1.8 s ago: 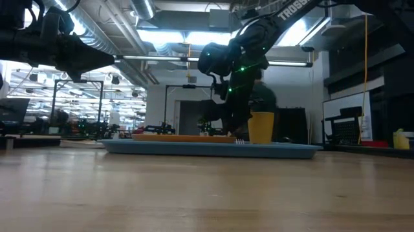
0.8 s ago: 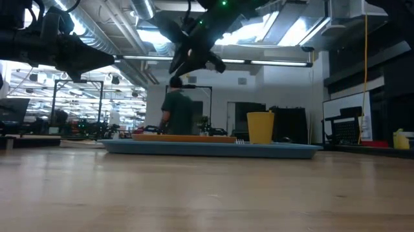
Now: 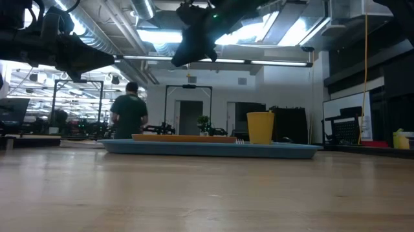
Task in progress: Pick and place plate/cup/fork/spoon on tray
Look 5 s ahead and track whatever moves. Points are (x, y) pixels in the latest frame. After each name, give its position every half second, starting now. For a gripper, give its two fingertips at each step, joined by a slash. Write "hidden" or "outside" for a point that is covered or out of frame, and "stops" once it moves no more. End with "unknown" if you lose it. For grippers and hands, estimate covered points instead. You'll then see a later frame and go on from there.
right gripper: (177, 66)/(171, 62) (190, 51)/(186, 46) (225, 32)/(221, 28) (262, 17)/(258, 13) (298, 13)/(295, 9) (323, 11)/(320, 7) (342, 6)/(339, 2) (352, 12)/(350, 6) (355, 14)/(355, 9) (335, 41)/(336, 36) (327, 57)/(329, 52)

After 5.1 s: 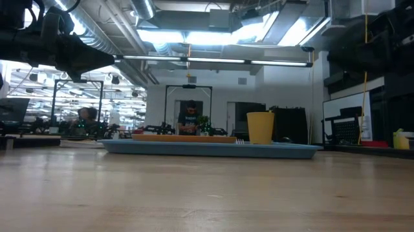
left gripper: (115, 62)/(113, 57) (115, 64)/(113, 59) (115, 67)/(113, 62) (115, 70)/(114, 64) (111, 66)/(110, 61) (106, 59)/(104, 54) stops

